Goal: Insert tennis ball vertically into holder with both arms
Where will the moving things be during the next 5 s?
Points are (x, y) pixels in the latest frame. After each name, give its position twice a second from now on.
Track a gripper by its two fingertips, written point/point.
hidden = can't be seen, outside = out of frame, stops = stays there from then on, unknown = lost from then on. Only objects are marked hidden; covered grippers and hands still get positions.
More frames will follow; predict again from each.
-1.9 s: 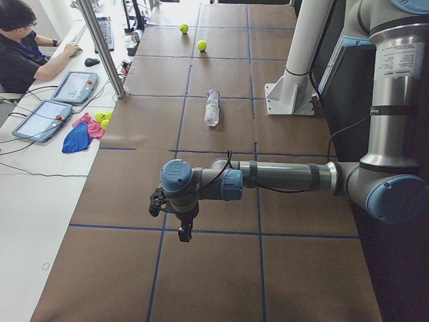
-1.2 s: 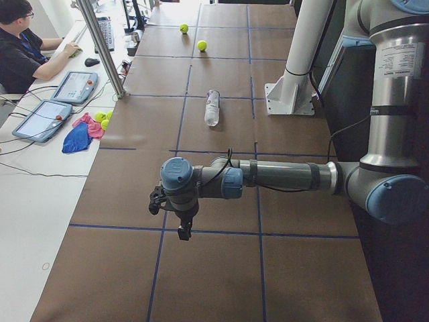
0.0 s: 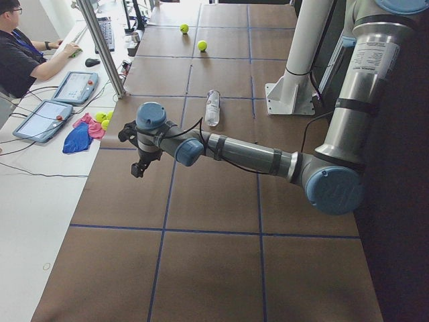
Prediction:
clear tennis ball can: (212, 108) (212, 108) (212, 108) (212, 108) (212, 108) (212, 108) (212, 108) (212, 108) (213, 109) (214, 109) (209, 97)
robot's left gripper: (141, 175)/(157, 160) (145, 126)/(163, 119) (169, 102)/(185, 99) (189, 84)/(204, 84) (198, 83)/(213, 85) (203, 90)/(218, 91) (204, 94)/(219, 96) (205, 98)/(220, 99) (205, 101)/(219, 103) (206, 103)/(220, 104) (206, 100)/(217, 101)

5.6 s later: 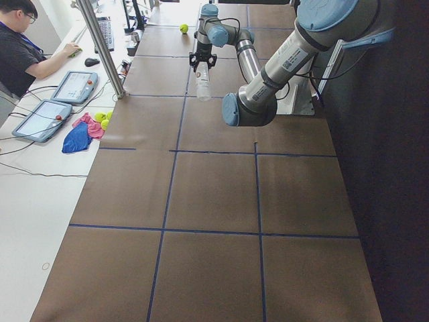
clear tennis ball can: (202, 81) (199, 72) (199, 71) (201, 73) (204, 78) (206, 82) stops
robot's left gripper: (195, 73)/(206, 74) (187, 55)/(199, 54) (189, 58)/(201, 56) (193, 63)/(205, 61) (197, 73)/(208, 70) stops
robot's right gripper: (208, 5)/outside (208, 5)/outside (208, 5)/outside (208, 5)/outside (208, 5)/outside (208, 5)/outside (204, 6)/(202, 1) (198, 21)/(195, 16) (196, 38)/(194, 31) (199, 45)/(196, 38) (201, 51)/(198, 44)

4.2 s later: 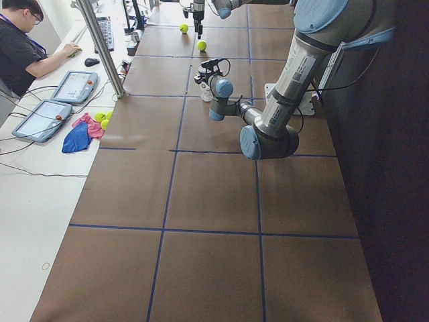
yellow tennis ball: (202, 46) (201, 46) (201, 46) (197, 44) (199, 40) (200, 36) (204, 39) (203, 49) (203, 60) (205, 77) (207, 93)
robot's right gripper: (197, 41)/(194, 35) (201, 48)/(197, 41) (201, 52)/(198, 47) (197, 51)/(194, 46) (193, 46)/(191, 41) (196, 43)/(197, 38) (200, 48)/(202, 43) (197, 61)/(199, 55) (198, 65)/(201, 58) (199, 65)/(202, 56) (200, 61)/(202, 52)

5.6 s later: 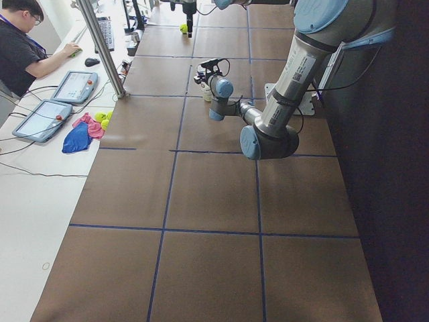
yellow tennis ball: (184, 28) (184, 28) (184, 28) (184, 28) (184, 28) (184, 28) (181, 27) (178, 26) (182, 24) (189, 25) (200, 41)
robot's right gripper: (188, 39)/(188, 31) (182, 23)/(179, 15) (181, 25)/(176, 18) (184, 25)/(180, 18) (186, 28)/(181, 21) (186, 31)/(182, 24) (184, 31)/(180, 26) (179, 30)/(176, 25) (176, 28)/(174, 23) (190, 27)/(190, 22) (204, 45)/(205, 41)

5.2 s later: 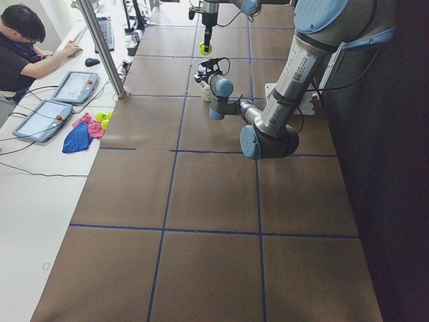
yellow tennis ball: (205, 48) (206, 60) (206, 72) (207, 83) stops
robot's left gripper: (197, 75)/(209, 71) (197, 75)/(209, 71) (197, 75)/(209, 71) (197, 75)/(209, 71) (196, 70)/(210, 66) (196, 61)/(211, 56) (180, 60)/(195, 55) (158, 72)/(173, 68) (138, 98)/(153, 91) (126, 124)/(141, 114) (125, 152)/(141, 141)
robot's right gripper: (205, 53)/(206, 48) (204, 62)/(205, 56) (204, 63)/(205, 54) (203, 61)/(204, 53) (195, 49)/(195, 41) (189, 35)/(187, 26) (186, 20)/(182, 12) (187, 9)/(183, 2) (197, 1)/outside (203, 1)/outside (206, 2)/outside

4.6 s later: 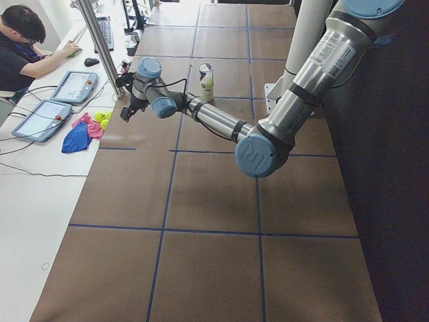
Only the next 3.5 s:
robot's left gripper: (126, 126)/(140, 116) (125, 155)/(141, 144) (143, 198)/(152, 177) (168, 225)/(173, 200) (181, 236)/(185, 212) stops
robot's right gripper: (204, 1)/outside (206, 2)/outside (207, 3)/outside (209, 3)/outside (213, 3)/outside stops

